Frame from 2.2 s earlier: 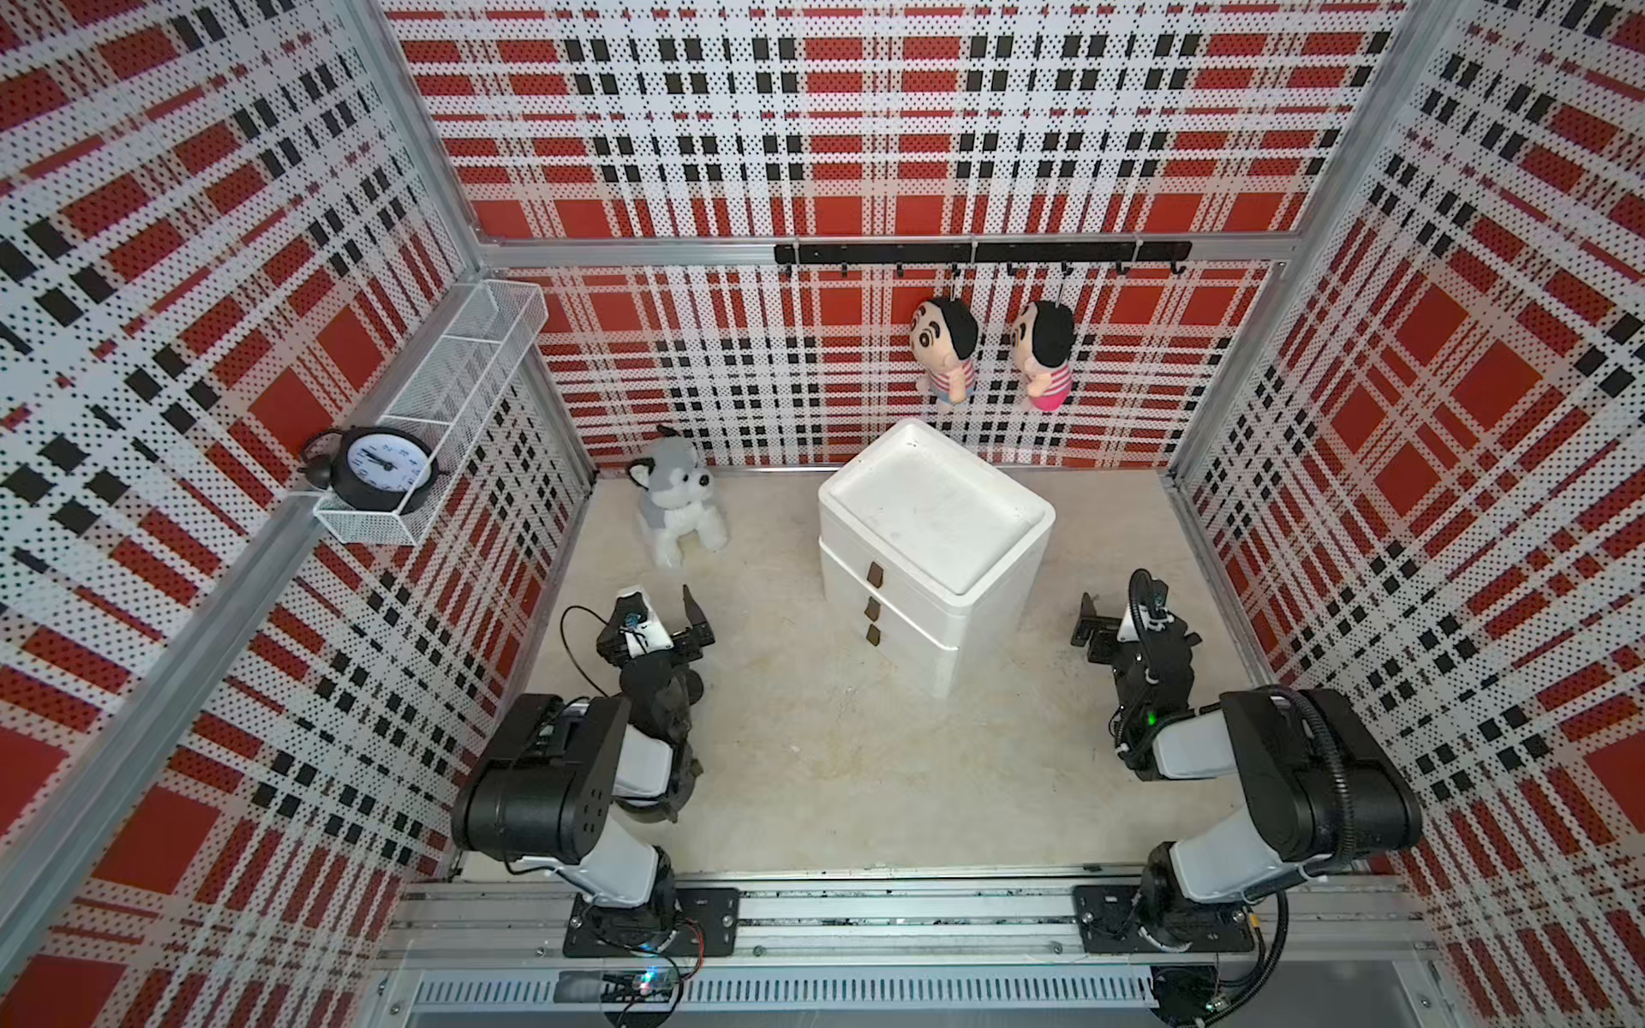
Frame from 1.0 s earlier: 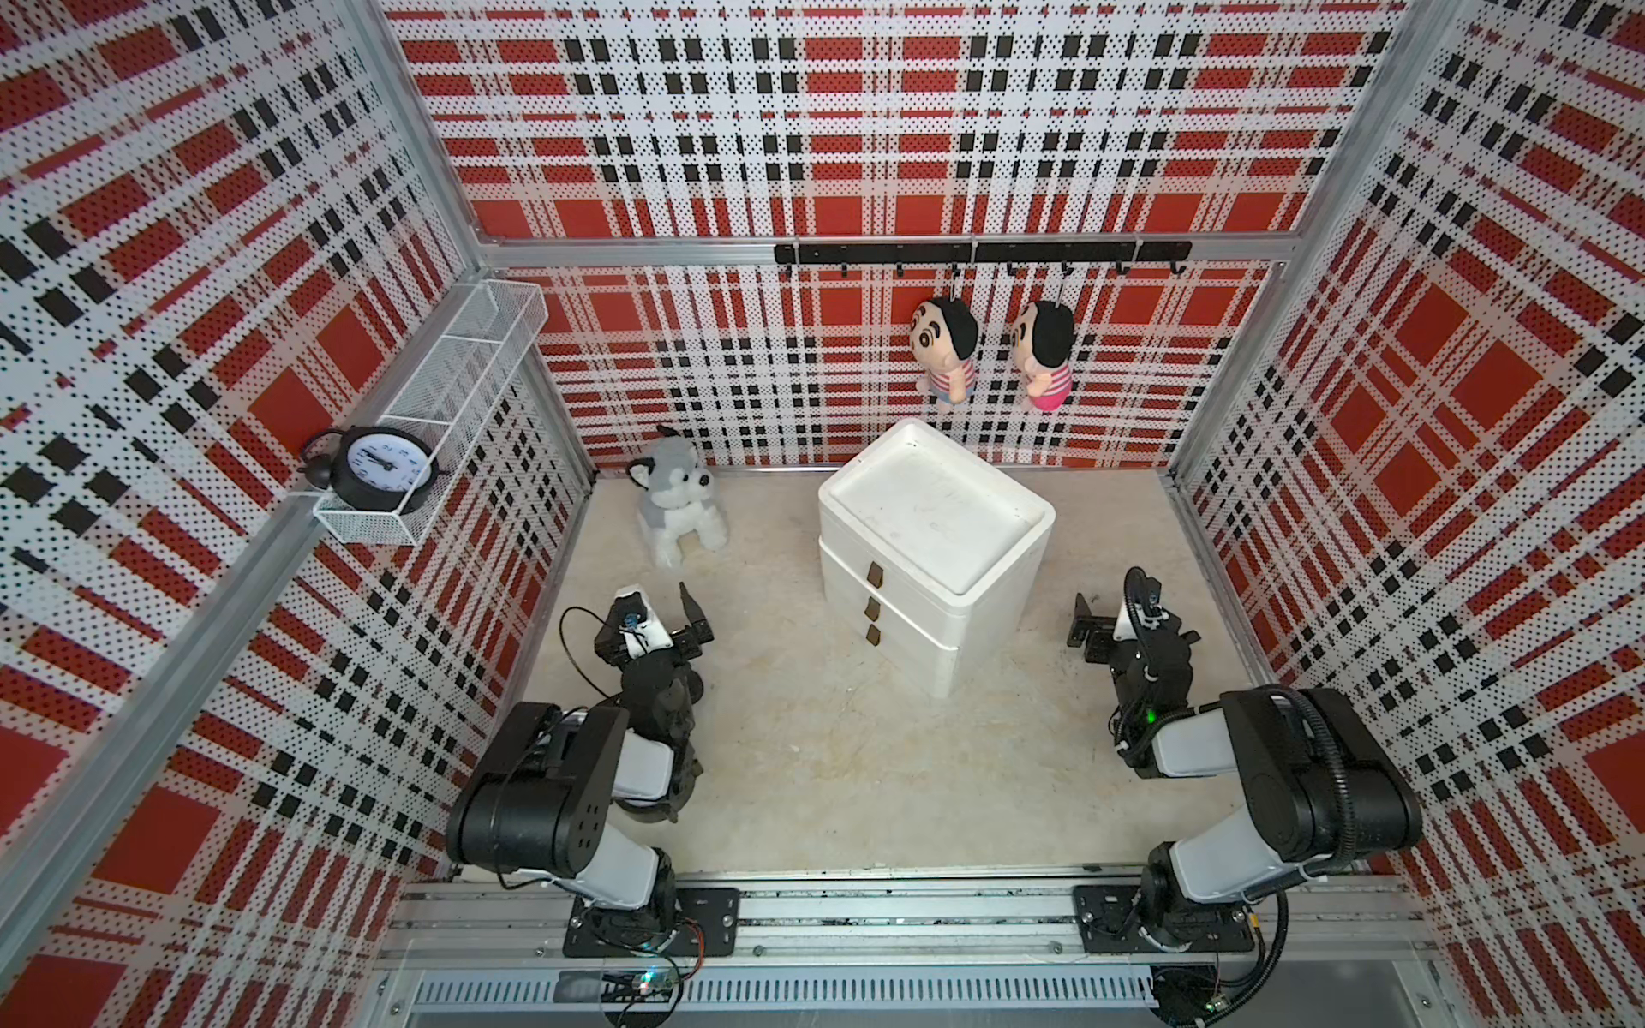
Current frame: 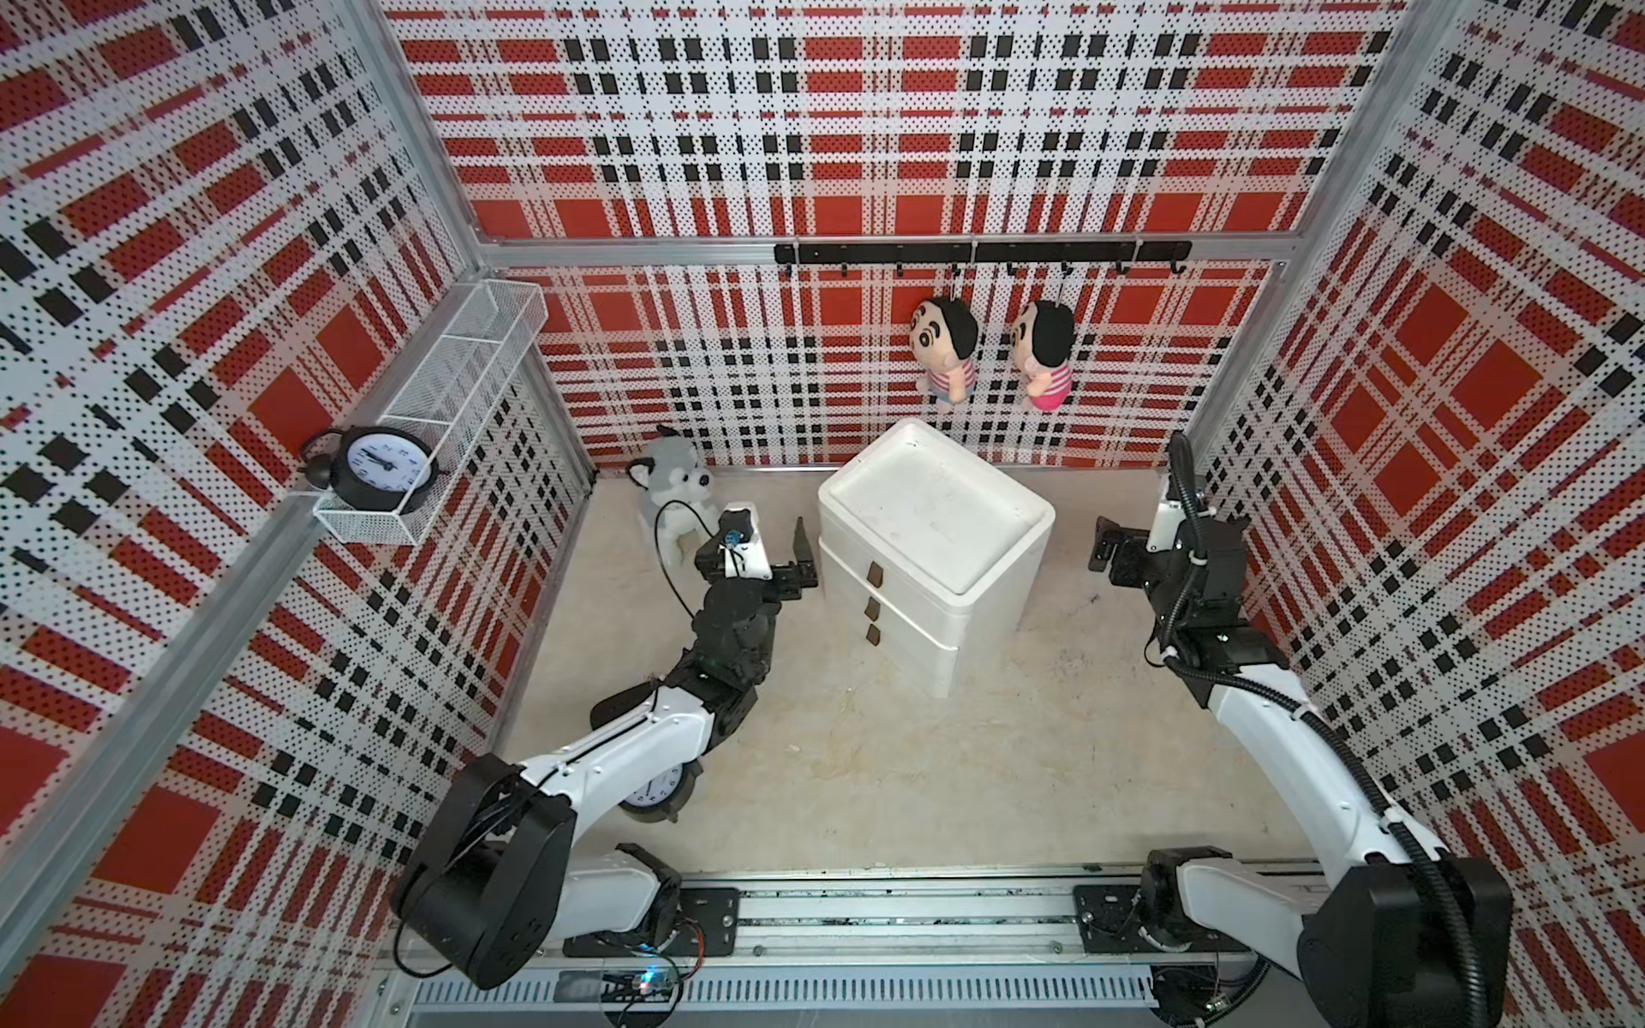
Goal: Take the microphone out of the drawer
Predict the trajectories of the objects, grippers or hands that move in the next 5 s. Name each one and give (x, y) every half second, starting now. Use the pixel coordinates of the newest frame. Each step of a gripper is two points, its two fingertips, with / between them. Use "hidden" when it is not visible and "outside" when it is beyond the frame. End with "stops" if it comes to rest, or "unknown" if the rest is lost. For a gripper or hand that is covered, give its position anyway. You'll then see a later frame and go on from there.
white drawer cabinet: (936, 553) (936, 553) (936, 553) (936, 548) (944, 543) (997, 563) (1017, 572) stops
white drawer with brown handle: (925, 545) (925, 545) (925, 545) (925, 539) (931, 530) (982, 550) (1002, 561) stops
robot's left gripper: (732, 526)/(801, 523) (809, 534)/(869, 551) (806, 560)/(863, 576) (814, 564)/(869, 584) (826, 565)/(878, 586) (852, 567)/(902, 595) (904, 568)/(945, 605) (912, 563)/(942, 591) (923, 570)/(947, 594) (930, 578)/(942, 590) (934, 581)/(935, 583)
robot's right gripper: (1099, 522)/(1172, 530) (1043, 503)/(1106, 499) (994, 486)/(1050, 476) (983, 487)/(1006, 481) (999, 490)/(1010, 486) (1076, 519)/(1087, 516) stops

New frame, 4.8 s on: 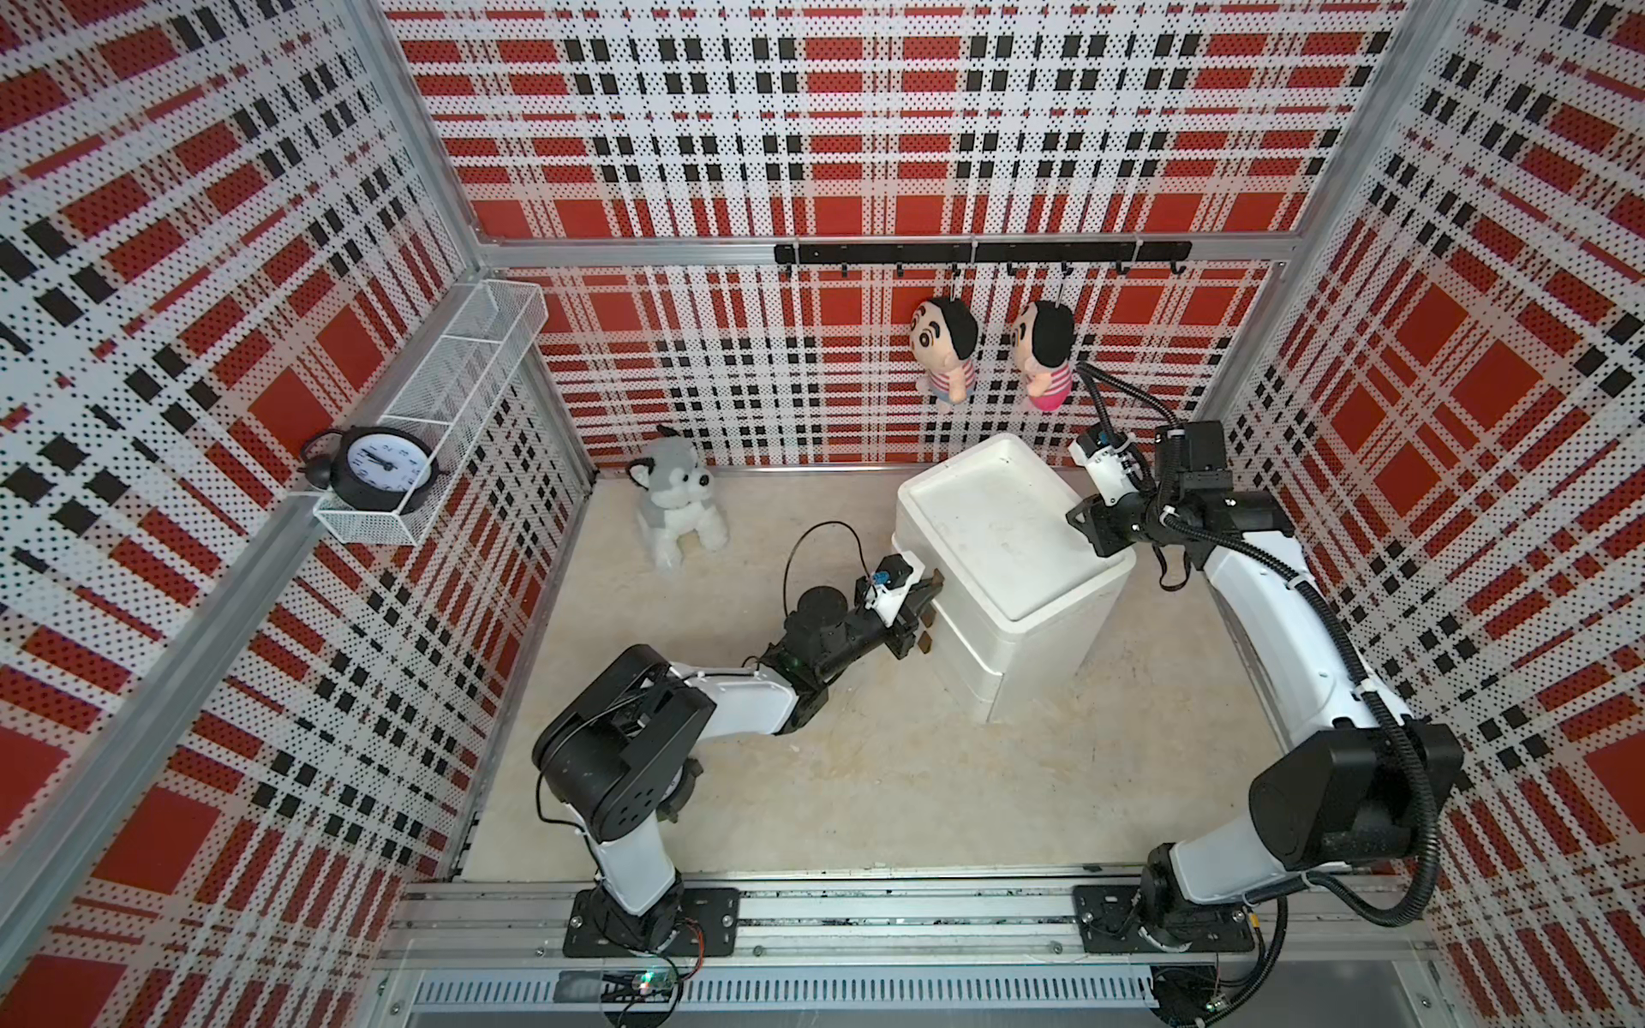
white drawer cabinet: (1015, 573) (1011, 571) (1027, 567) (1040, 563) stops
white drawer with brown handle: (1000, 563) (990, 563) (970, 570) (957, 573) stops
robot's left gripper: (935, 582)/(939, 586) (922, 579)/(924, 581) (895, 583)/(896, 585) (879, 587)/(882, 589) (869, 585)/(871, 586) (858, 581)/(872, 589) (821, 558)/(877, 580) (783, 504)/(843, 510) (731, 499)/(789, 495) (719, 504)/(774, 499) (760, 510)/(806, 520)
robot's right gripper: (1067, 517)/(1077, 512) (1069, 515)/(1079, 510) (1081, 515)/(1092, 511) (1105, 512)/(1117, 509) (1109, 514)/(1121, 510) (1108, 514)/(1120, 510) (1122, 465)/(1194, 446) (1017, 454)/(1084, 417) (917, 540)/(956, 503) (914, 577)/(947, 541) (911, 596)/(944, 559)

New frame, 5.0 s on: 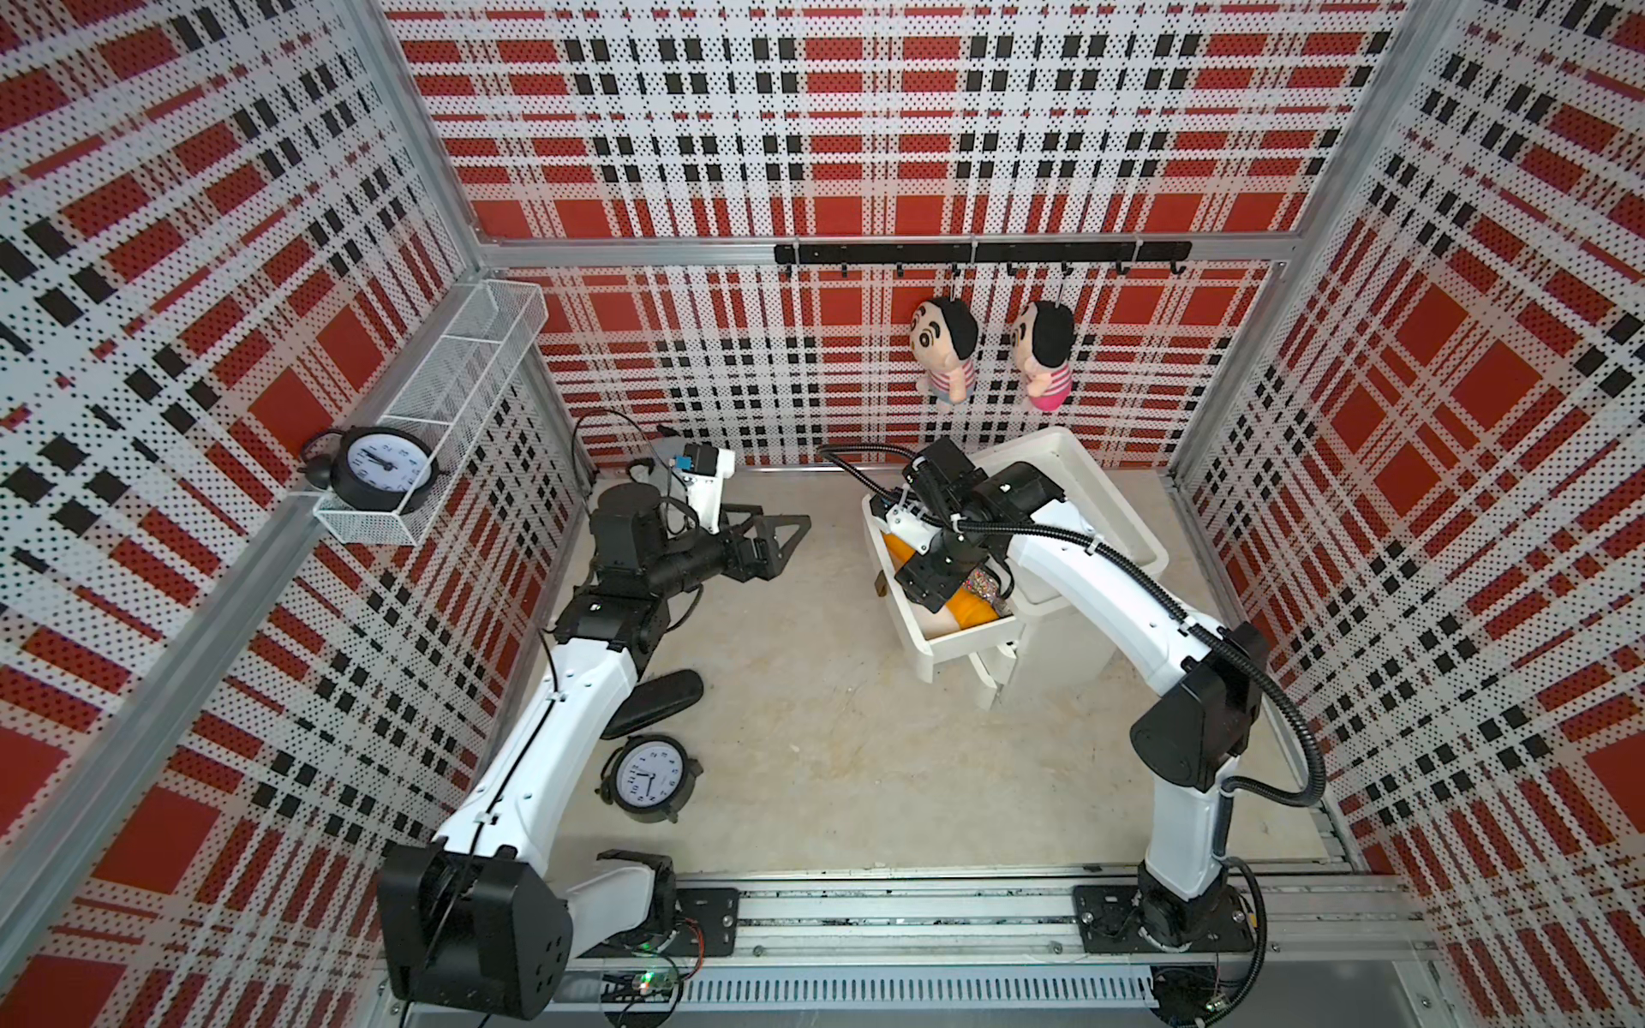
orange microphone: (941, 578) (942, 579) (944, 581) (939, 569) (933, 532) (919, 496) (891, 541) (820, 636) (763, 650) (763, 666) (769, 671)
robot's left gripper: (764, 511)/(809, 523) (798, 523)/(836, 556) (796, 522)/(835, 558) (787, 515)/(827, 550) (777, 506)/(818, 538) (760, 497)/(802, 524) (745, 492)/(789, 516) (721, 483)/(768, 500) stops
robot's right gripper: (911, 596)/(944, 559) (917, 596)/(943, 566) (924, 591)/(942, 573) (920, 581)/(938, 567) (918, 534)/(937, 522) (903, 498)/(922, 488) (878, 540)/(893, 530) (803, 653)/(819, 640) (745, 652)/(765, 645) (745, 668)/(765, 662) (743, 673)/(782, 661)

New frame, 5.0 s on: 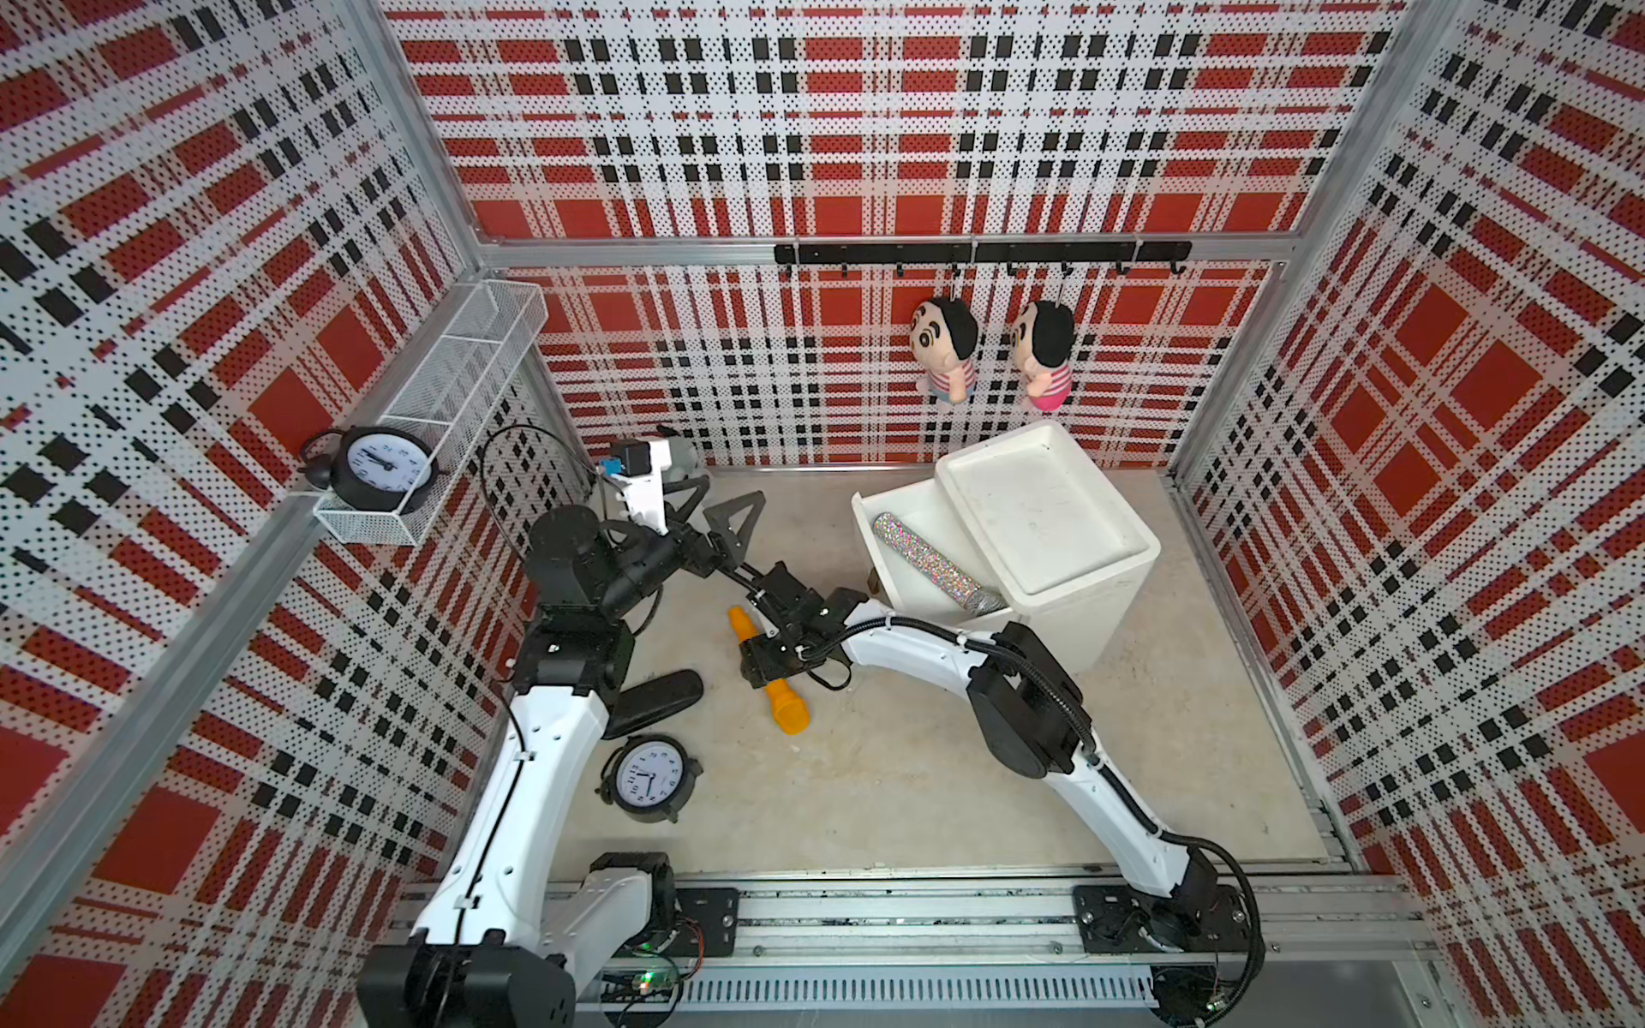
robot's left gripper: (709, 482)/(762, 497) (703, 468)/(758, 483) (667, 454)/(731, 460) (684, 458)/(747, 473) (810, 484)/(867, 515) (894, 478)/(955, 495) (906, 490)/(961, 463) (912, 510)/(956, 466) (823, 502)/(861, 458) (743, 469)/(791, 458) (754, 503)/(817, 534)
robot's right gripper: (743, 673)/(782, 661) (735, 663)/(789, 641) (740, 610)/(795, 579) (793, 556)/(852, 515) (960, 511)/(1027, 493) (1042, 519)/(1110, 516) (1074, 510)/(1146, 509) (1070, 511)/(1140, 510) (1010, 507)/(1076, 489) (917, 527)/(967, 496) (911, 549)/(941, 522)

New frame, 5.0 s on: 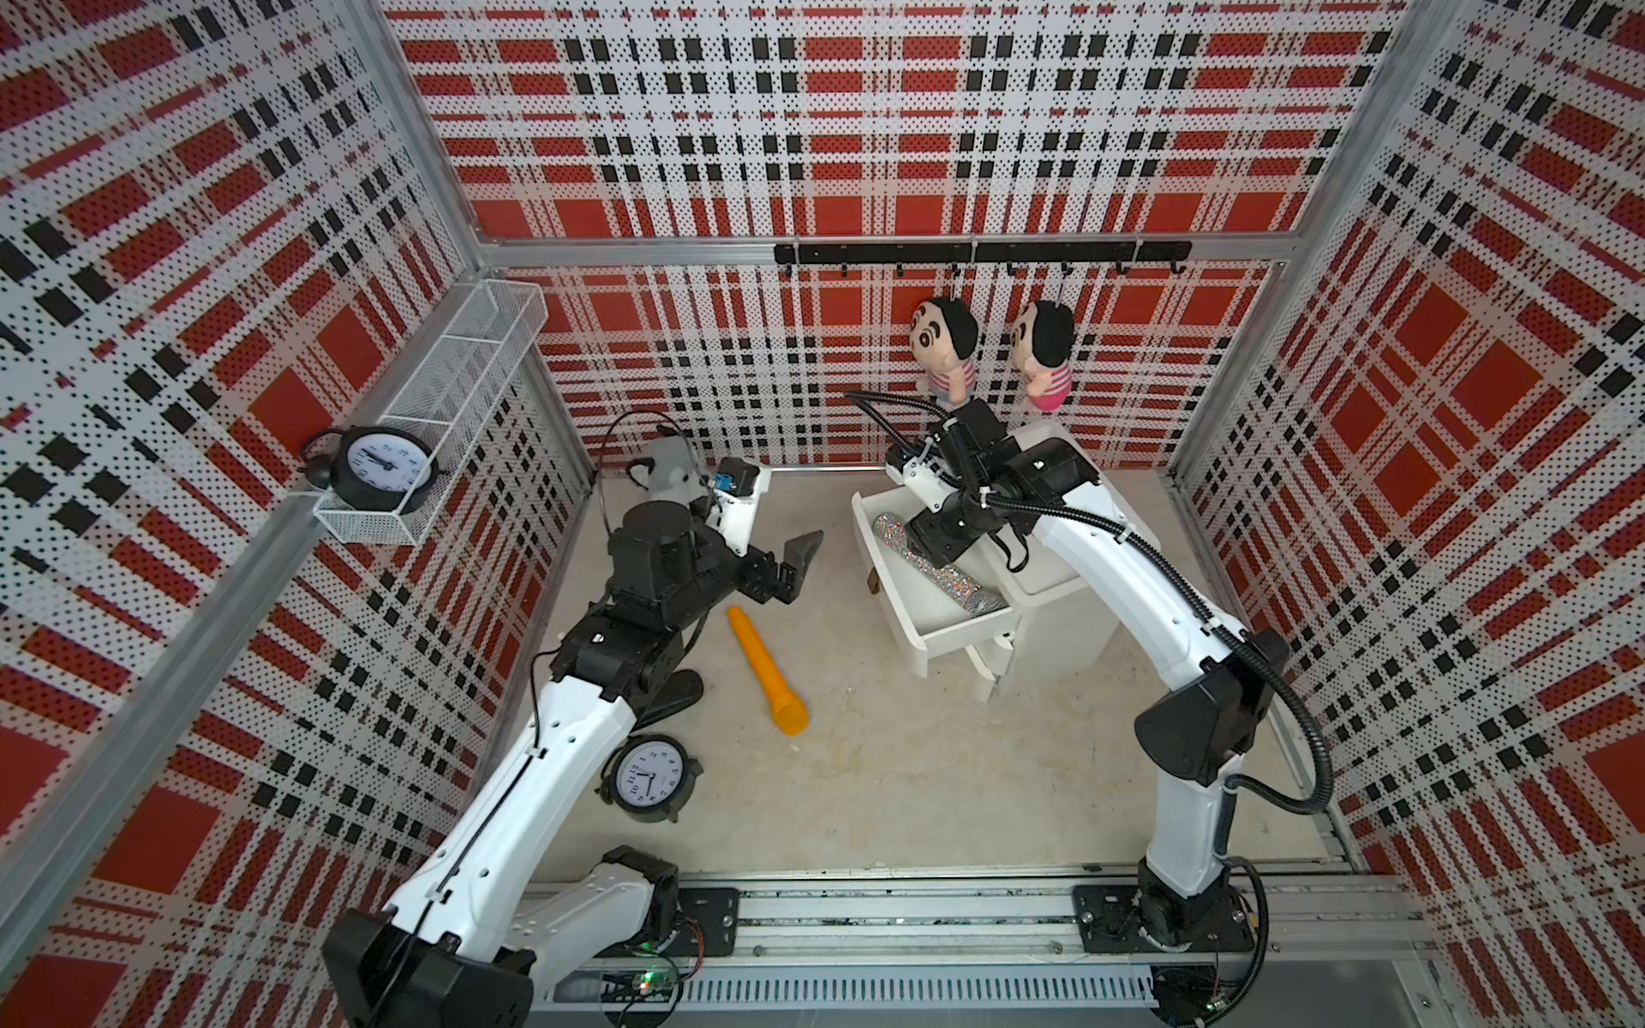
robot's left gripper: (754, 503)/(817, 534) (769, 546)/(831, 566) (725, 588)/(791, 578) (703, 617)/(761, 590) (705, 606)/(764, 580) (709, 602)/(766, 574) (718, 614)/(763, 592) (722, 613)/(724, 612) (706, 623)/(722, 615) (680, 633)/(740, 599) (675, 633)/(732, 597)

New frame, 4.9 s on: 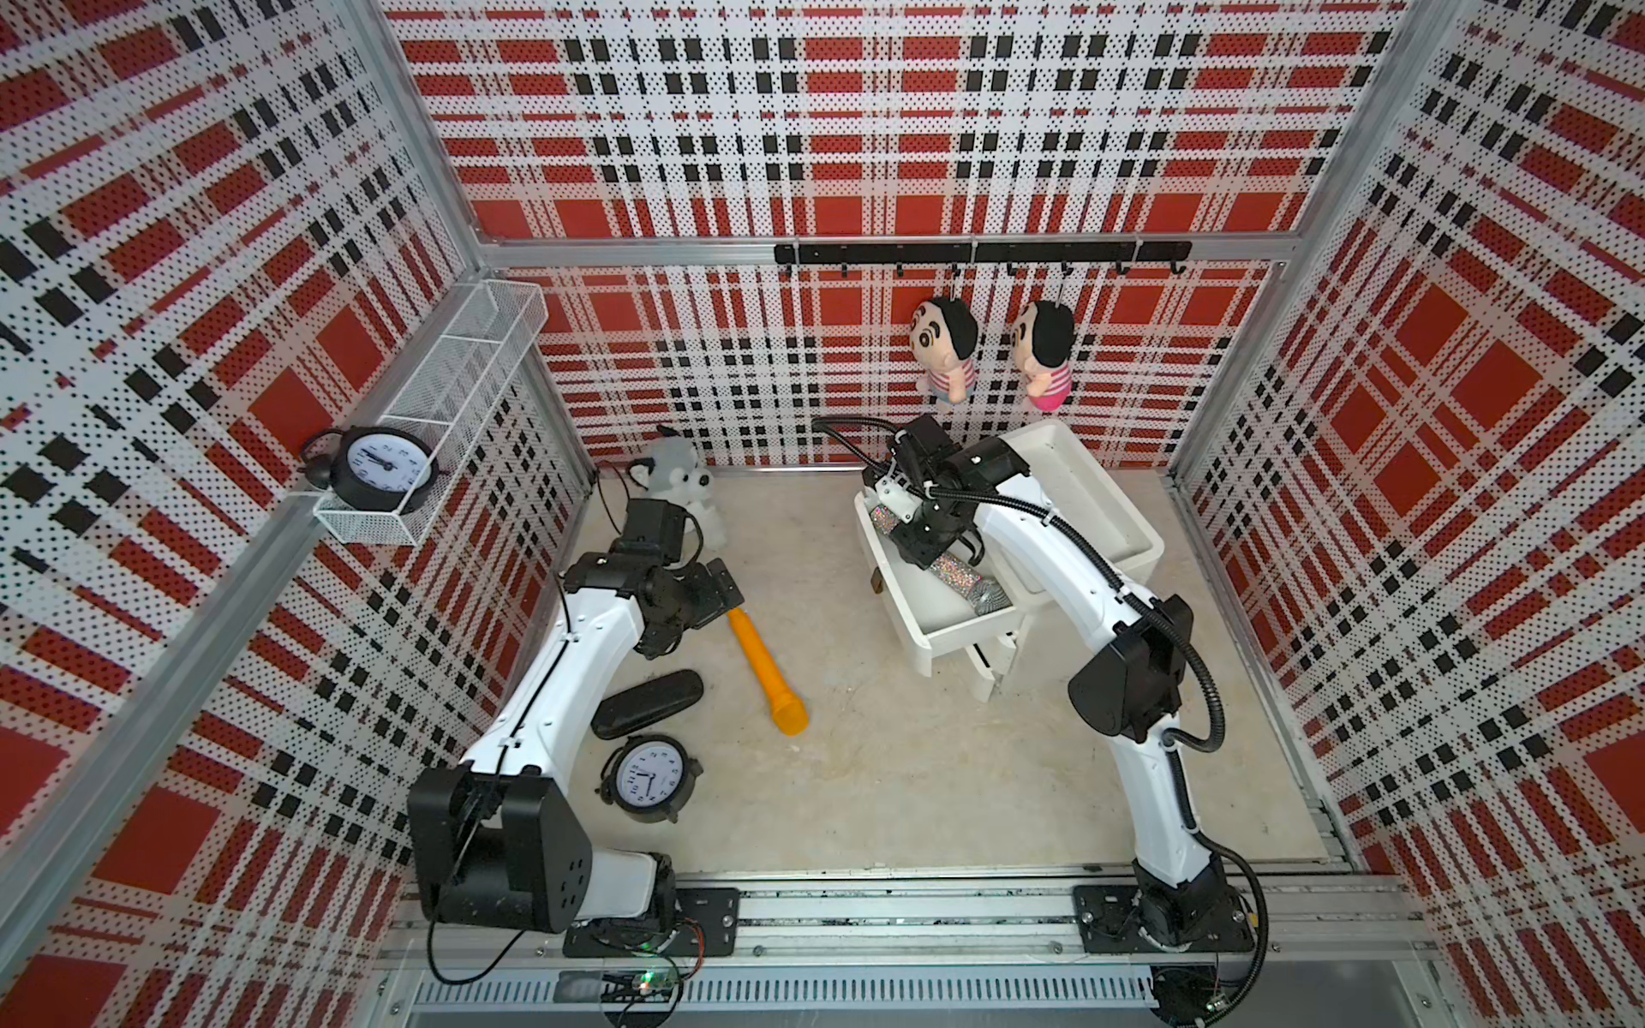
glittery silver microphone: (941, 563) (922, 513) (874, 506) (812, 537) (792, 604) (796, 623) (797, 644) stops
robot's left gripper: (675, 634)/(733, 598) (660, 629)/(717, 591) (640, 621)/(696, 585) (645, 620)/(701, 585) (641, 613)/(705, 581) (632, 611)/(697, 580) (628, 601)/(693, 569) (624, 597)/(689, 564) (606, 583)/(671, 546) (619, 572)/(683, 537) (736, 577)/(803, 567)
robot's right gripper: (908, 556)/(926, 539) (895, 497)/(915, 484) (838, 488)/(857, 476) (778, 519)/(800, 509) (765, 588)/(787, 581) (768, 609)/(790, 602) (770, 629)/(798, 619) (763, 635)/(801, 620) (733, 597)/(784, 572) (755, 503)/(813, 474) (912, 448)/(978, 429)

